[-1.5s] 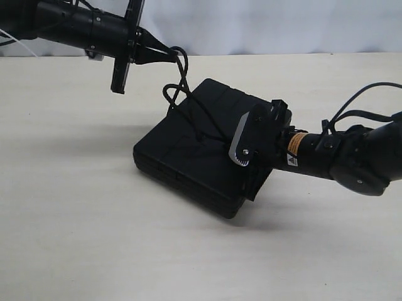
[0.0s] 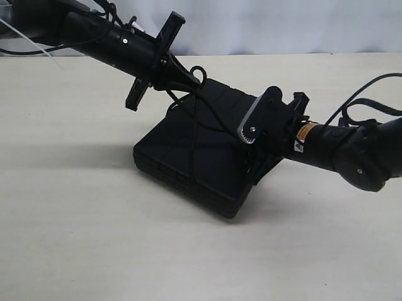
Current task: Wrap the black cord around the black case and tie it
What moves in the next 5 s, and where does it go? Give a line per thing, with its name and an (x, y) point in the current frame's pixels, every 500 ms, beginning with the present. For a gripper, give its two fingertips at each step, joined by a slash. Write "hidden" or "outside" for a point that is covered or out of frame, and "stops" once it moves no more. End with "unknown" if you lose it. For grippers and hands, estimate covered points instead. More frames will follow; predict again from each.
left gripper: (202, 83)/(199, 90) (201, 83)/(198, 90) (200, 83)/(197, 90) (200, 83)/(196, 89) (199, 82)/(196, 89) (199, 82)/(196, 88) (198, 82)/(195, 88) (198, 82)/(195, 88) (188, 73)/(182, 80) (171, 58)/(162, 67) (154, 43)/(142, 54)
right gripper: (241, 143)/(247, 163) (238, 141)/(245, 160) (236, 139)/(243, 157) (227, 140)/(232, 156) (207, 147)/(210, 160) (192, 151)/(194, 163) (182, 153)/(186, 163) (172, 155)/(178, 164) (169, 155)/(175, 163) (170, 153)/(175, 162) (171, 152)/(175, 161)

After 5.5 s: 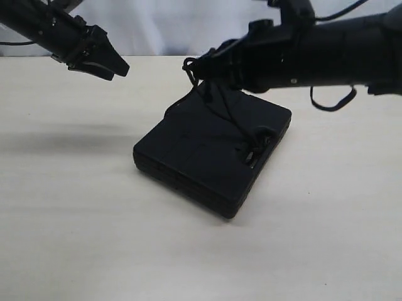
black cord: (211, 103) (205, 92) (207, 88) (209, 88) (212, 87) (215, 86) (215, 86) (215, 86) (201, 88) (186, 93) (177, 99)
left gripper: (128, 70)/(112, 77) (148, 58)/(143, 66) (181, 53)/(181, 76) (196, 50)/(186, 74) (212, 46)/(190, 73) (227, 43)/(195, 71) (232, 45)/(202, 71) (234, 42)/(207, 70) (189, 28)/(174, 44) (144, 19)/(139, 26) (117, 26)/(114, 33)
right gripper: (190, 64)/(193, 73) (195, 16)/(199, 23) outside outside outside outside outside outside outside (268, 96)/(301, 99) (264, 138)/(296, 150)

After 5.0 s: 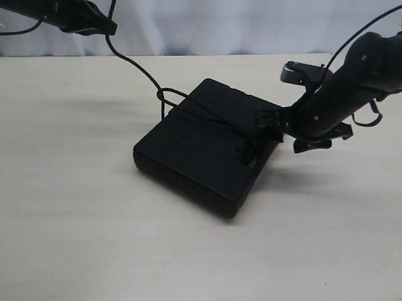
black case: (212, 147) (212, 147) (217, 147) (222, 147) (227, 147) (231, 146) (223, 146) (207, 146) (195, 146) stops
black cord: (177, 99) (174, 100) (169, 109) (164, 118) (159, 125) (159, 120) (151, 122) (138, 127) (128, 132) stops
left gripper: (117, 26)/(114, 33) (117, 29)/(114, 36) (100, 53)/(95, 65) (84, 78)/(76, 93) (68, 95)/(61, 114) (59, 87)/(59, 105) outside outside outside (14, 46)/(18, 73) outside
right gripper: (264, 138)/(296, 150) (245, 155)/(275, 169) (250, 145)/(273, 162) (255, 136)/(272, 155) (260, 129)/(271, 149) (263, 129)/(274, 150) (256, 130)/(272, 147) (244, 132)/(267, 141) (249, 140)/(281, 138) (307, 105)/(339, 120) outside

